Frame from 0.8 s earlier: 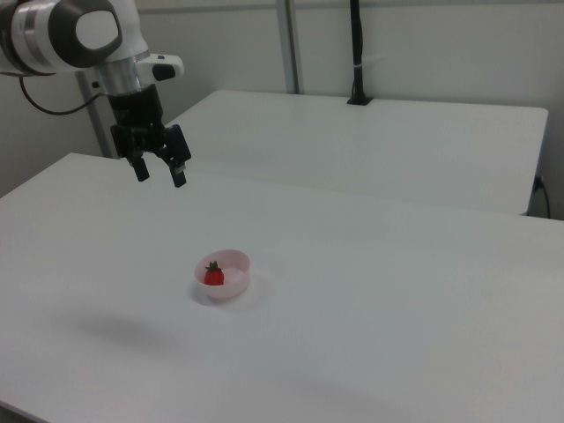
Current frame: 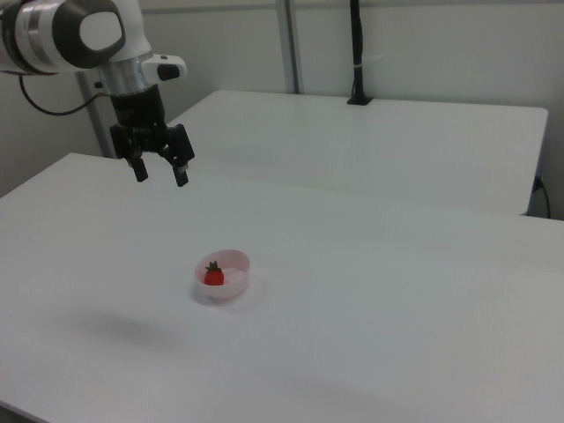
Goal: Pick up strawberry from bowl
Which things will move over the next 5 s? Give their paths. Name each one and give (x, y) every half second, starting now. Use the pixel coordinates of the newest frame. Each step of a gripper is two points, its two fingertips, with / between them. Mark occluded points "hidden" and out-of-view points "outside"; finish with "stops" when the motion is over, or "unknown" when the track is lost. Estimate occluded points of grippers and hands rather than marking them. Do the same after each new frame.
red strawberry: (214, 277) (214, 277) (214, 277) (215, 277) (216, 278) (217, 278) (223, 274) (252, 276) (293, 281) (326, 286) (331, 292)
gripper: (183, 184)/(147, 181) (193, 193)/(150, 192) (217, 212)/(177, 211) (234, 249)/(203, 248) (240, 272)/(209, 272) (238, 280)/(209, 280) (236, 281)/(215, 281) (233, 251)/(215, 250) (295, 260)/(278, 258) (339, 281)/(314, 277) (288, 219)/(252, 215)

